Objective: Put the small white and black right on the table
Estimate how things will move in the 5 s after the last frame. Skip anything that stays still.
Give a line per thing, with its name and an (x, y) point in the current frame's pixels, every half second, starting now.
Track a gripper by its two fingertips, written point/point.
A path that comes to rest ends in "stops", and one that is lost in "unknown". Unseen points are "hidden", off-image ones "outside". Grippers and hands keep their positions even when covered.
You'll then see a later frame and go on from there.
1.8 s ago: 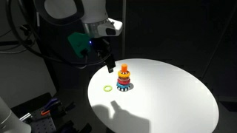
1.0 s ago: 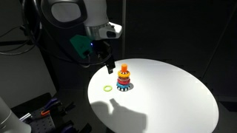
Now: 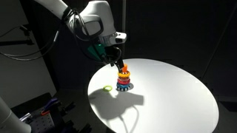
small black and white striped ring: (124, 72) (124, 72) (124, 72) (124, 72) (124, 72) (124, 72) (125, 73) (127, 72) stops
colorful ring stacking toy: (124, 79) (124, 79) (124, 79) (124, 79) (124, 79) (124, 79) (124, 79) (127, 79) stops
gripper: (120, 73)/(113, 67) (124, 72)/(117, 67) (126, 72)/(118, 67) (125, 72)/(118, 67) (124, 73)/(118, 68) (125, 75)/(119, 69) (126, 76)/(121, 71) (126, 74)/(123, 71) (127, 72)/(127, 71) (129, 71)/(127, 69) (131, 72)/(125, 67)

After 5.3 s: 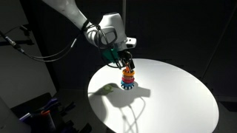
small black and white striped ring: (129, 71) (129, 71) (129, 71) (129, 71) (129, 71) (130, 71) (131, 71) (133, 66) (135, 61) (131, 63) (125, 67)
gripper: (132, 72)/(125, 67) (132, 73)/(125, 67) (131, 73)/(124, 68) (130, 74)/(124, 68) (132, 74)/(125, 68) (132, 73)/(127, 69) (134, 73)/(129, 69) (136, 70)/(131, 66) (137, 63)/(132, 60) (134, 63)/(129, 59) (126, 68)/(121, 64)

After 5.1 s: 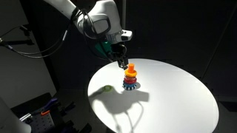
small black and white striped ring: (124, 67) (119, 71) (113, 76) (110, 77) (107, 81) (105, 86) (103, 100) (103, 104) stops
gripper: (125, 69)/(120, 65) (119, 76)/(114, 72) (115, 78)/(110, 74) (111, 79)/(107, 75) (108, 84)/(104, 80) (106, 88)/(103, 84) (107, 90)/(102, 84) (107, 91)/(102, 86) (107, 89)/(101, 84) (107, 83)/(99, 79) (106, 76)/(99, 72)

